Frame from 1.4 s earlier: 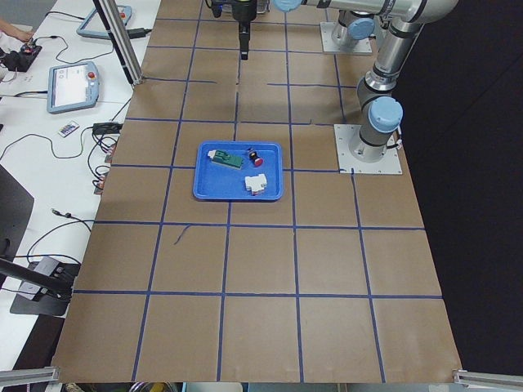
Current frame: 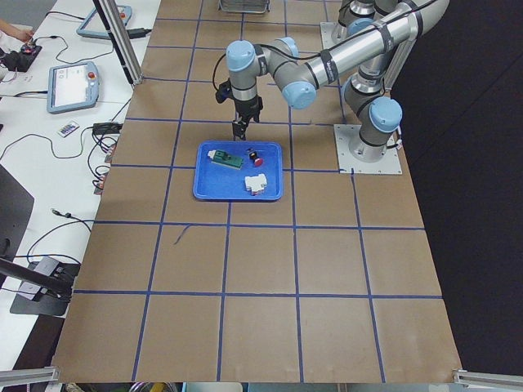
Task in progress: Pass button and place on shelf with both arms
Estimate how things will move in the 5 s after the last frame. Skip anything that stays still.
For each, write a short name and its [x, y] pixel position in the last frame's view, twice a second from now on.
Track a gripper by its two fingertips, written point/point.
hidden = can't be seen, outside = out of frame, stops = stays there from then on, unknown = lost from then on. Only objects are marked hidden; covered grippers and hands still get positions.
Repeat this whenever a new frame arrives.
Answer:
red and black push button: [255, 157] [255, 157] [255, 157] [255, 157] [255, 152] [250, 116] [247, 83] [249, 60] [252, 37] [254, 26] [256, 27]
black robot gripper: [240, 140]/[254, 126] [242, 149]/[258, 136] [244, 158]/[261, 147] [247, 164]/[263, 156] [251, 155]/[258, 151] [246, 118]/[253, 114] [243, 84]/[250, 81] [246, 60]/[253, 58] [249, 36]/[255, 34] [251, 25]/[257, 23] [252, 26]/[259, 24]

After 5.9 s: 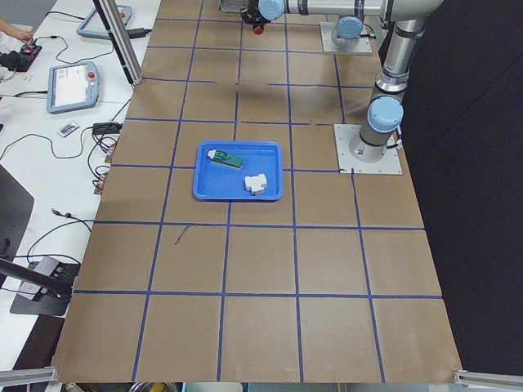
black robot gripper: [254, 26]/[261, 24] [254, 26]/[261, 23] [255, 25]/[261, 23] [255, 24]/[262, 22] [253, 24]/[263, 22] [251, 25]/[264, 22] [246, 32]/[262, 26] [240, 39]/[260, 31] [238, 47]/[257, 38] [243, 56]/[255, 48] [249, 66]/[253, 59]

